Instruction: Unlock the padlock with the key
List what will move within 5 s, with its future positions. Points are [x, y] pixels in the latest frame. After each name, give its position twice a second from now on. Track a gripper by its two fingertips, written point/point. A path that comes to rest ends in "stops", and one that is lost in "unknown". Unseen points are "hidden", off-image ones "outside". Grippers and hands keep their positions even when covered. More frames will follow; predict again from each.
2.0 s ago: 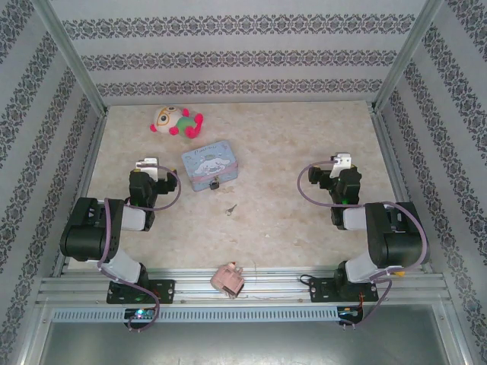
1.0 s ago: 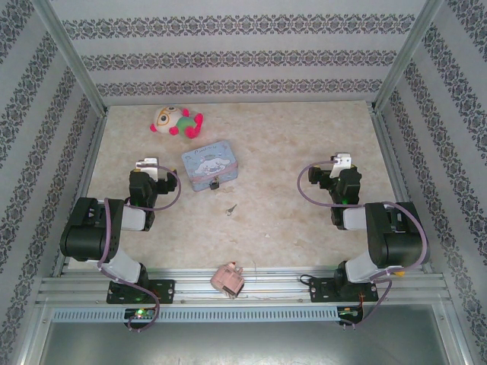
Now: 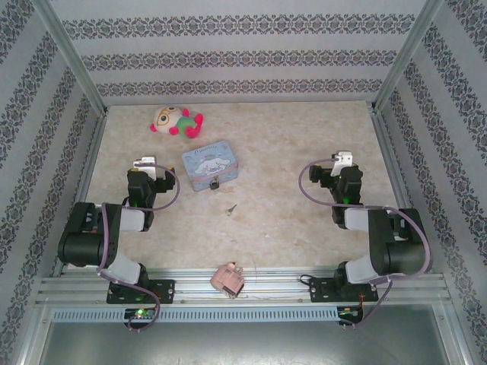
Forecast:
light blue tin box: [210, 166] [210, 166] [210, 166] [213, 166] [217, 168] [221, 167] stops
small black padlock: [215, 184] [215, 184] [215, 184] [217, 185] [221, 186] [224, 188] [228, 189] [230, 189] [230, 189] [230, 189] hidden
robot's left gripper: [142, 168]/[168, 168] [128, 157]/[155, 150] [160, 168]/[181, 157] [182, 174]/[198, 168] [192, 175]/[203, 171] [204, 186]/[213, 184] [203, 181]/[213, 178] [201, 175]/[214, 171] [189, 170]/[213, 162] [161, 176]/[185, 165] [158, 183]/[181, 171]
robot's right gripper: [317, 163]/[343, 163] [324, 146]/[352, 150] [281, 155]/[305, 158] [236, 160]/[253, 161] [229, 164]/[239, 165] [244, 176]/[253, 178] [242, 170]/[251, 172] [239, 165]/[252, 168] [251, 167]/[269, 169] [231, 210]/[248, 209] [219, 210]/[236, 208]

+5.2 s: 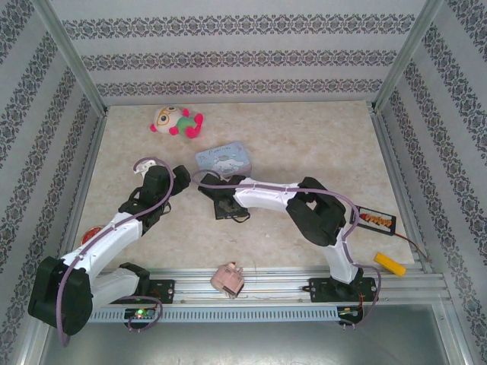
small silver key: hidden hidden [236, 209] [236, 209] hidden hidden hidden hidden [241, 179] [236, 175] [234, 174]
robot's left gripper: [158, 184]/[181, 171] [158, 184]/[181, 172] [160, 184]/[182, 172] [161, 185]/[184, 173] [162, 186]/[184, 173] [162, 186]/[184, 173] [160, 182]/[182, 169] [174, 160]/[196, 155] [204, 163]/[216, 164] [225, 173]/[231, 174] [231, 167]/[234, 168]
robot's right gripper: [224, 213]/[238, 211] [241, 219]/[251, 218] [236, 207]/[247, 207] [232, 207]/[240, 206] [229, 211]/[237, 210] [232, 210]/[236, 209] [235, 208]/[235, 208] [239, 191]/[239, 191] [243, 181]/[243, 181] [239, 178]/[239, 178] [236, 177]/[236, 177]

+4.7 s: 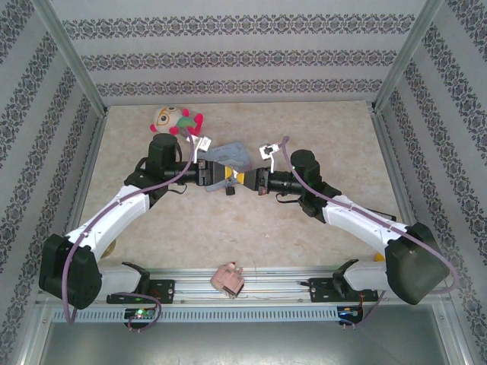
small silver key: [235, 174] [234, 174] [233, 174] [223, 171] [208, 172] [208, 175] [208, 174] [212, 171] [215, 167] [223, 167] [233, 171]
robot's left gripper: [227, 171]/[232, 172] [232, 167]/[234, 167] [233, 167]/[233, 167] [221, 162]/[221, 162] [210, 169]/[210, 169] [210, 170]/[210, 170] [211, 170]/[211, 170] [212, 170]/[212, 170] [203, 174]/[216, 167] [205, 162]/[218, 158] [220, 167]/[228, 166]
robot's right gripper: [238, 177]/[238, 177] [236, 176]/[236, 176] [236, 176]/[236, 176] [238, 181]/[245, 180] [223, 192]/[236, 182] [210, 191]/[222, 178] [212, 182]/[221, 173] [216, 178]/[216, 177] [226, 176]/[226, 176] [248, 174]/[248, 173] [240, 181]/[241, 181]

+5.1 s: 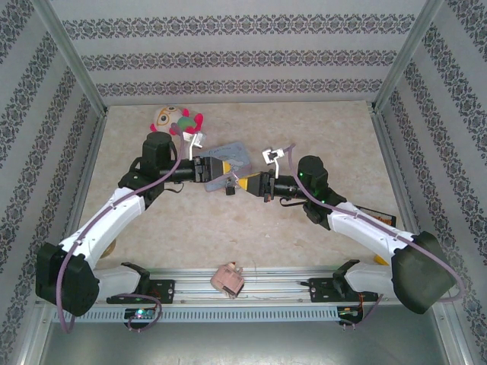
small silver key: [234, 173] [234, 176] [234, 175] [234, 173] [234, 170] [234, 169] [235, 168] [237, 167] [239, 167] [245, 168] [257, 177]
robot's left gripper: [223, 168]/[230, 168] [232, 171]/[234, 172] [235, 169]/[235, 169] [234, 169]/[234, 169] [234, 163]/[234, 163] [234, 163]/[234, 163] [234, 160]/[234, 160] [234, 160]/[234, 160] [237, 162]/[237, 162] [227, 156]/[234, 152] [205, 167]/[224, 160]
robot's right gripper: [239, 182]/[240, 181] [237, 180]/[237, 179] [237, 178]/[237, 178] [241, 172]/[244, 172] [240, 170]/[242, 170] [233, 169]/[235, 169] [234, 169]/[235, 169] [236, 168]/[236, 168] [241, 169]/[242, 169] [247, 171]/[247, 171] [263, 180]/[263, 180]

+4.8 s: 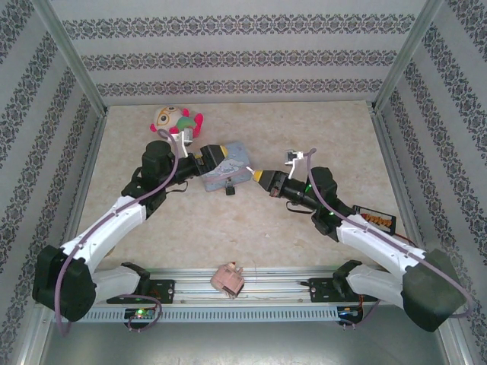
small silver key: [251, 170] [266, 187] [270, 192] [272, 192] [273, 192] [274, 192] [274, 191] [275, 191] [272, 194] [267, 199] [262, 203]
robot's left gripper: [212, 158]/[226, 151] [208, 188]/[232, 183] [217, 192]/[240, 189] [222, 189]/[239, 188] [220, 186]/[235, 186] [221, 187]/[234, 186] [221, 184]/[235, 184] [225, 181]/[231, 181] [229, 184]/[236, 183] [239, 194]/[244, 191] [245, 193]/[250, 189]
robot's right gripper: [255, 174]/[255, 174] [269, 190]/[269, 190] [272, 195]/[273, 195] [275, 193]/[276, 193] [276, 194]/[276, 194] [277, 194]/[277, 194] [277, 194]/[277, 194] [277, 194]/[277, 194] [276, 199]/[277, 199] [274, 216]/[275, 216] [264, 213]/[264, 213]

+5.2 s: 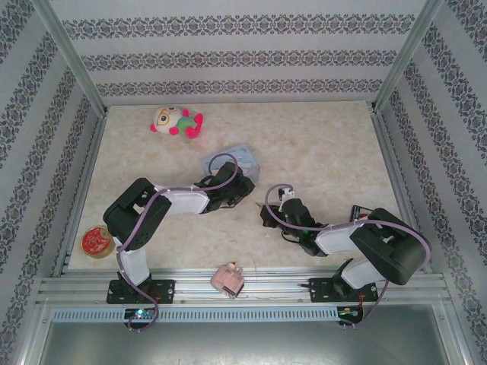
small silver key: [259, 205] [259, 201] [258, 197] [257, 194] [257, 193] [257, 193] [257, 191] stops
robot's right gripper: [262, 208]/[262, 208] [264, 201]/[264, 201] [260, 197]/[260, 197] [258, 196]/[259, 196] [258, 196]/[258, 196] [259, 195]/[259, 195] [260, 193]/[260, 193] [258, 192]/[259, 192] stops

